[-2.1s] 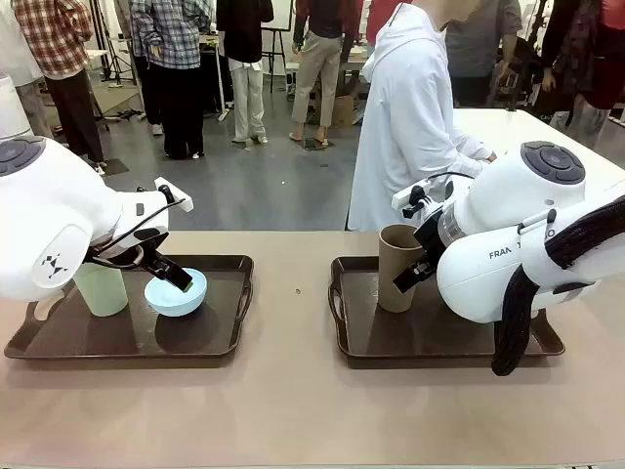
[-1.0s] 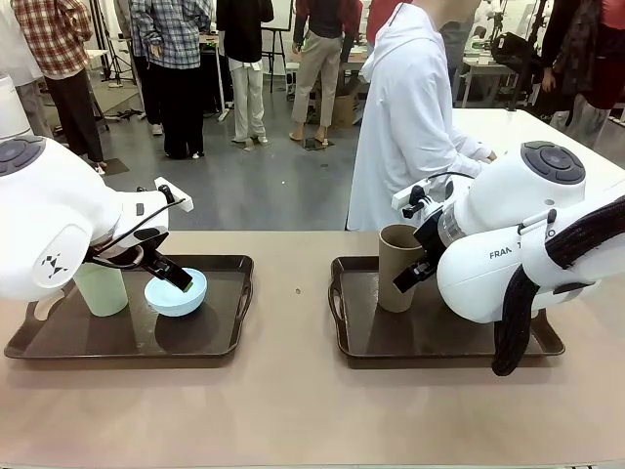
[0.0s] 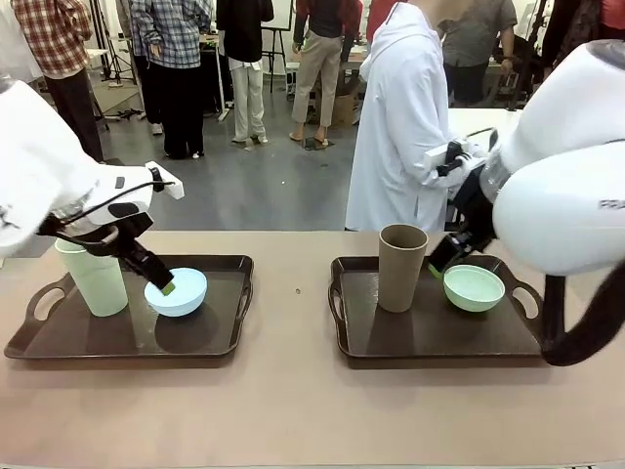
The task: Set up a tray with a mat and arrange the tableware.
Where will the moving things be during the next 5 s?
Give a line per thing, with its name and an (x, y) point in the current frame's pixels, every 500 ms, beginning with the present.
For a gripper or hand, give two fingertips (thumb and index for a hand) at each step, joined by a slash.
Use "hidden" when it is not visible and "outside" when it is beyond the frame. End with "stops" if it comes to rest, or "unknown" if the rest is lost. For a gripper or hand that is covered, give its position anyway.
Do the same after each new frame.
beige cloth mat: hidden hidden hidden (489, 153) (451, 169) (394, 177) (339, 175) (317, 167) (271, 164) (232, 172) (193, 181)
hand on the left: outside (514, 156)/(512, 164) (505, 146)/(500, 154) (493, 139)/(484, 147) (445, 156)/(439, 162) (378, 161)/(372, 167) (319, 155)/(310, 159) (302, 146)/(293, 147) (257, 143)/(248, 145) (219, 153)/(209, 154) (181, 163)/(170, 163)
hand on the right: outside outside outside outside (429, 162)/(436, 166) (405, 165)/(411, 171) (370, 169)/(374, 177) (345, 170)/(348, 178) (294, 167)/(297, 175) (257, 173)/(260, 182) (221, 180)/(223, 189)
robot's left gripper: (168, 289)/(136, 265) (122, 307)/(90, 283) (125, 304)/(93, 281) (74, 264)/(57, 262) outside outside stops
robot's right gripper: (475, 250)/(435, 272) (513, 291)/(467, 311) (516, 288)/(470, 302) outside/(587, 251) outside outside stops

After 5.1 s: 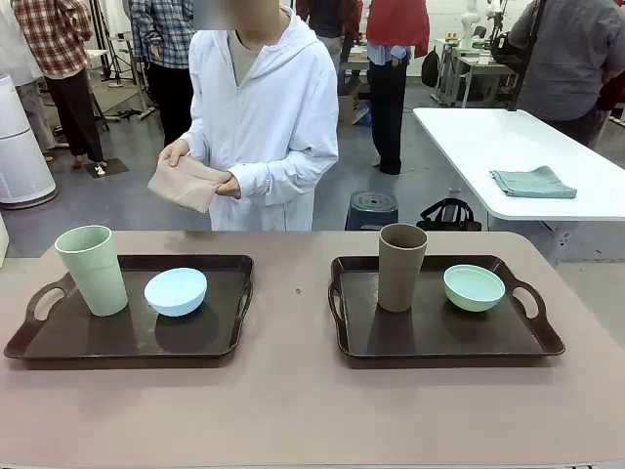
beige cloth mat: (186, 183) (178, 194) (163, 201) (154, 207) (154, 205) (159, 199) (166, 196) (187, 202) (194, 202) (190, 203) (186, 203)
hand on the left: (173, 165)/(162, 165) (154, 179)/(140, 182) (131, 184)/(117, 190) (121, 190)/(106, 197) (123, 185)/(107, 192) (132, 172)/(114, 178) (145, 161)/(128, 168) (174, 162)/(170, 171) (182, 160)/(182, 169) (181, 158)/(180, 166) (182, 157)/(178, 165)
hand on the right: (214, 182)/(216, 191) (217, 183)/(219, 193) (209, 183)/(210, 193) (199, 189)/(200, 198) (198, 193)/(201, 203) (205, 195)/(207, 206) (207, 193)/(210, 205) (192, 170)/(201, 185) (195, 171)/(201, 187) (190, 164)/(197, 180) (186, 159)/(196, 172)
robot's right gripper: outside outside outside outside outside outside outside outside (555, 122)/(526, 110) (439, 146)/(421, 154) (443, 174)/(434, 183)

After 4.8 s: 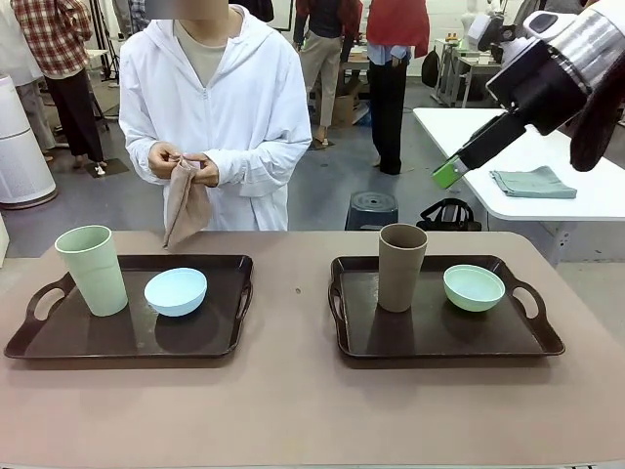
beige cloth mat: (186, 203) (188, 203) (188, 203) (183, 204) (178, 199) (189, 180) (178, 182) (153, 186) (174, 186) (177, 188) (183, 195)
hand on the left: (180, 156)/(178, 164) (184, 158)/(179, 166) (177, 162)/(170, 169) (156, 169)/(145, 173) (124, 167)/(111, 172) (98, 157)/(90, 162) (103, 144)/(96, 149) (115, 123)/(102, 131) (153, 118)/(140, 125) (166, 123)/(150, 129) (180, 134)/(172, 141)
hand on the right: (185, 157)/(193, 173) (188, 161)/(198, 172) (199, 162)/(208, 174) (216, 166)/(227, 177) (249, 165)/(253, 177) (279, 162)/(283, 172) (267, 192)/(270, 202) outside (186, 117)/(176, 126) (185, 120)/(177, 131) (189, 131)/(182, 142)
robot's left gripper: outside outside (17, 195)/outside (31, 208)/(2, 198) (23, 221)/(21, 203) (24, 221)/(24, 202) (54, 207)/(73, 178) (67, 219)/(93, 194) (68, 214)/(93, 191) (64, 217)/(90, 194) (10, 246)/(51, 219)
robot's right gripper: (443, 175)/(434, 183) (439, 174)/(429, 184) (351, 179)/(319, 176) (294, 180)/(249, 169) (288, 179)/(242, 167) (289, 180)/(243, 168) (272, 209)/(223, 203) (255, 221)/(206, 220) (255, 222)/(205, 221) (255, 222)/(206, 221) (249, 227)/(200, 226)

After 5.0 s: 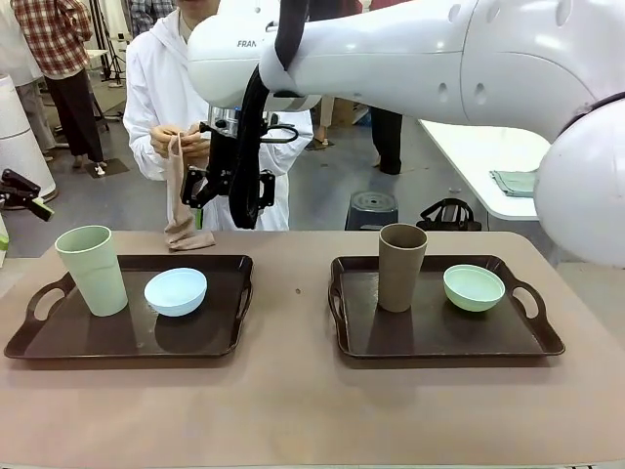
light green cup: (94, 271) (94, 271) (94, 271) (94, 271) (94, 271) (94, 272) (95, 273) (96, 273) (97, 273) (83, 255) (57, 219)
light blue bowl: (176, 291) (176, 291) (176, 291) (176, 291) (176, 291) (176, 291) (176, 291) (175, 292) (174, 292) (165, 269) (160, 239)
beige cloth mat: (183, 195) (187, 200) (186, 202) (184, 203) (184, 202) (185, 201) (186, 199) (186, 193) (186, 187) (184, 166) (182, 156)
hand on the left: (180, 134)/(172, 141) (174, 147)/(173, 155) (172, 150)/(171, 159) (170, 154)/(169, 162) (171, 155)/(167, 163) (172, 155)/(165, 163) (168, 155)/(158, 161) (141, 150)/(128, 150) (115, 146)/(98, 140) (96, 97)/(84, 97) (80, 70)/(72, 76)
hand on the right: (189, 131)/(182, 142) outside outside outside outside outside outside outside (267, 149)/(264, 156) (267, 106)/(264, 114) (261, 84)/(259, 93)
robot's left gripper: (10, 246)/(51, 219) (21, 264)/(58, 238) (26, 269)/(61, 243) (44, 272)/(74, 247) (57, 286)/(86, 262) (72, 291)/(98, 267) (82, 301)/(109, 279) (106, 299)/(113, 292) (97, 302)/(115, 287) (92, 303)/(115, 283) (41, 242)/(71, 219)
robot's right gripper: (249, 227)/(200, 226) (234, 249)/(187, 251) (237, 252)/(190, 255) (234, 261)/(188, 261) (231, 270)/(186, 268) (231, 284)/(186, 283) (227, 285)/(183, 284) (213, 291)/(198, 291) (209, 292)/(200, 292) (204, 290)/(202, 290) (192, 226)/(189, 226)

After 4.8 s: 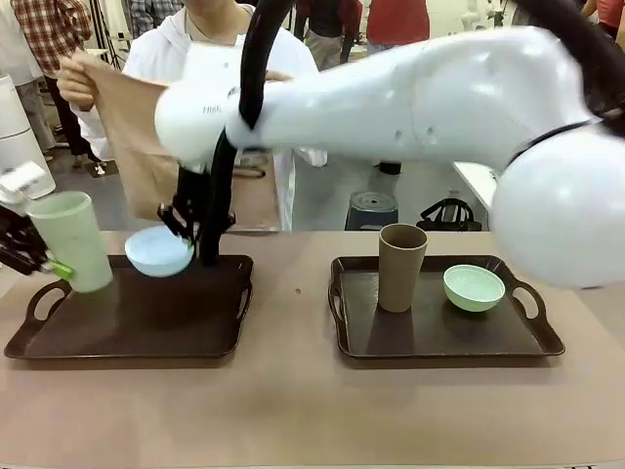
light green cup: (72, 241) (33, 186) (20, 169) (21, 173) (21, 173) (21, 173) (21, 173) (21, 173) (38, 191) (59, 213) (80, 234)
light blue bowl: (159, 251) (161, 220) (160, 208) (159, 207) (159, 207) (159, 207) (159, 207) (159, 207) (166, 217) (174, 230) (182, 242)
beige cloth mat: (183, 151) (181, 162) (169, 209) (141, 252) (126, 283) (125, 319) stops
hand on the left: (86, 61)/(78, 66) (70, 85)/(63, 90) (64, 168)/(60, 175) (29, 247)/(26, 257) (32, 263)/(24, 273) (74, 256)/(60, 265) (94, 252)/(81, 256) outside outside outside outside
hand on the right: (267, 74)/(264, 83) (253, 98)/(251, 107) (247, 174)/(245, 184) (235, 251)/(233, 261) (232, 264)/(234, 274) (240, 253)/(249, 259) (249, 248)/(257, 254) (274, 228)/(279, 234) outside outside outside
robot's left gripper: (73, 278)/(99, 256) (5, 203)/(38, 175) (16, 217)/(48, 190) (15, 215)/(47, 189) (15, 215)/(47, 189) (15, 215)/(47, 189) (15, 215)/(47, 189) (15, 215)/(47, 189) (16, 217)/(48, 190) (61, 260)/(88, 238) (79, 269)/(103, 247)
robot's right gripper: (194, 255)/(192, 255) (200, 208)/(198, 208) (201, 210)/(198, 209) (201, 210)/(198, 209) (201, 210)/(198, 209) (201, 210)/(198, 209) (201, 210)/(198, 209) (201, 210)/(198, 209) (205, 210)/(203, 210) (223, 237)/(221, 237) (214, 241)/(212, 241)

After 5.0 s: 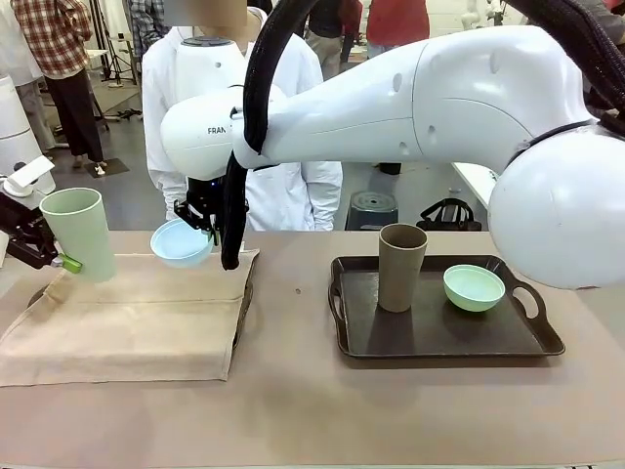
light green cup: (80, 234) (88, 244) (96, 253) (104, 263) stops
light blue bowl: (182, 242) (182, 255) (182, 268) (183, 280) stops
hand on the left: outside outside outside (309, 229)/(304, 236) (383, 211)/(380, 218) (445, 197)/(442, 204) (486, 183)/(485, 192) (536, 187)/(533, 196) (541, 185)/(539, 194) (536, 188)/(533, 196) (518, 177)/(519, 185)
hand on the right: outside outside outside (359, 217)/(358, 225) outside outside outside (493, 162)/(503, 165) (508, 164)/(517, 168) (514, 166)/(523, 170) (515, 162)/(525, 166)
robot's left gripper: (79, 269)/(103, 247) (80, 272)/(105, 250) (92, 289)/(116, 266) (102, 294)/(124, 271) (101, 296)/(126, 270) (90, 299)/(117, 275) (58, 282)/(85, 262) (50, 263)/(60, 243) (47, 242)/(39, 223) (92, 218)/(70, 203) (80, 224)/(62, 209)
robot's right gripper: (214, 241)/(212, 241) (212, 248)/(210, 248) (206, 265)/(204, 265) (213, 277)/(211, 277) (230, 277)/(193, 279) (227, 271)/(195, 273) (238, 253)/(200, 255) (251, 235)/(211, 237) (272, 214)/(230, 215) (289, 204)/(247, 205) (285, 204)/(243, 205)

